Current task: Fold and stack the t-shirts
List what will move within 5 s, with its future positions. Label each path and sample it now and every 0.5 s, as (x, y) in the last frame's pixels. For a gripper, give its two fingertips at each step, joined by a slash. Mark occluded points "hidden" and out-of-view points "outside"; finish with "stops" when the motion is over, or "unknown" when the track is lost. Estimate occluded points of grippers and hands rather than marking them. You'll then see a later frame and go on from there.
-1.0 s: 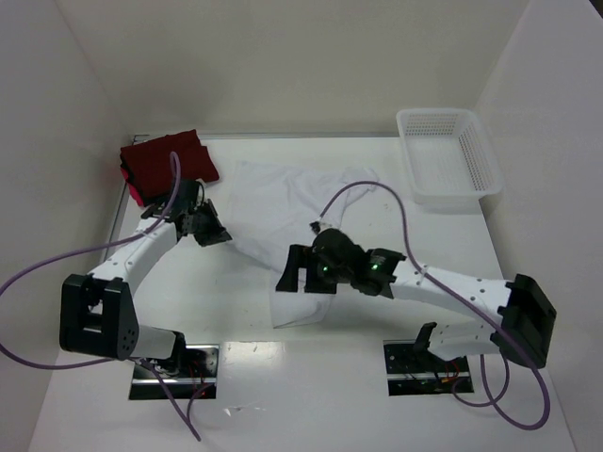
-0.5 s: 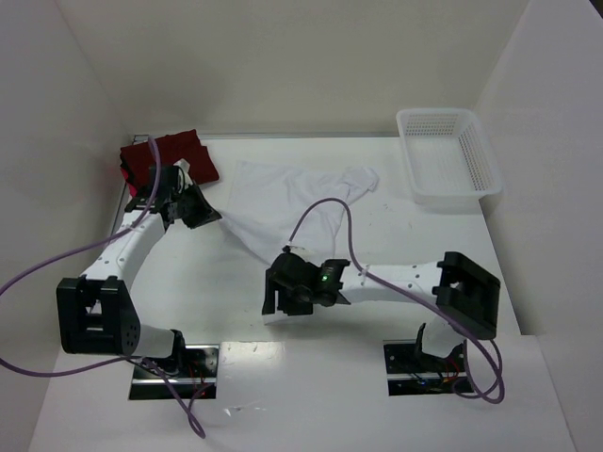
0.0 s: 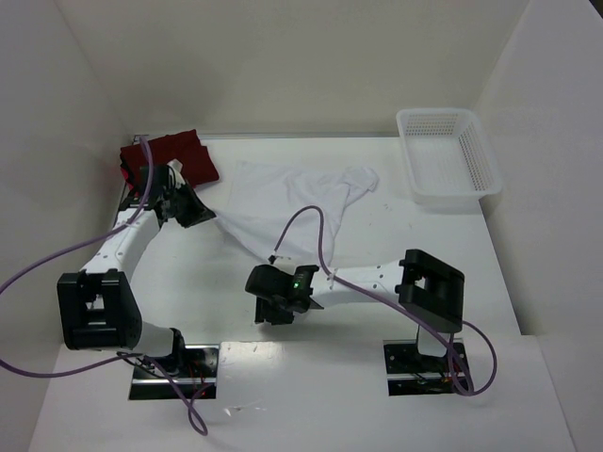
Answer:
white t-shirt: (291, 224) (290, 223) (289, 222) (288, 222) (288, 222) (288, 222) (288, 220) (292, 202) (296, 208) stops
robot's right gripper: (257, 321)/(272, 321) (259, 320)/(266, 320) (283, 312)/(283, 312) (348, 279)/(348, 279) (299, 292)/(316, 296) (281, 297)/(304, 301) (308, 284)/(308, 284) (352, 227)/(358, 228) (352, 250)/(378, 259) (366, 262)/(382, 271) (358, 264)/(374, 272)

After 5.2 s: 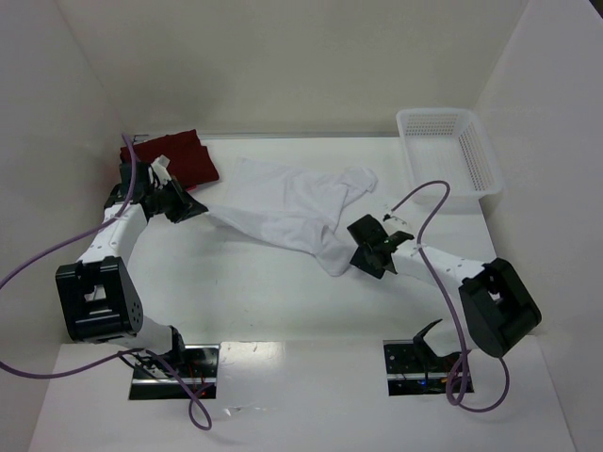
white t-shirt: (296, 208) (296, 208) (295, 207) (296, 197) (289, 160) (304, 189) (301, 248) (294, 262) (293, 258) (288, 246) (285, 233)
robot's left gripper: (206, 209)/(206, 209) (206, 209)/(206, 209) (206, 209)/(206, 209) (198, 185)/(198, 185) (160, 117)/(160, 117) (130, 144)/(130, 144) (109, 171)/(109, 171) (180, 197)/(180, 197) (189, 203)/(189, 203) (189, 176)/(189, 176) (188, 174)/(188, 174)
robot's right gripper: (359, 263)/(371, 270) (360, 265)/(370, 269) (363, 263)/(363, 263) (393, 196)/(393, 196) (441, 108)/(441, 108) (521, 98)/(521, 98) (553, 127)/(553, 127) (419, 184)/(419, 184) (394, 183)/(394, 183) (381, 149)/(381, 149) (374, 144)/(374, 144)

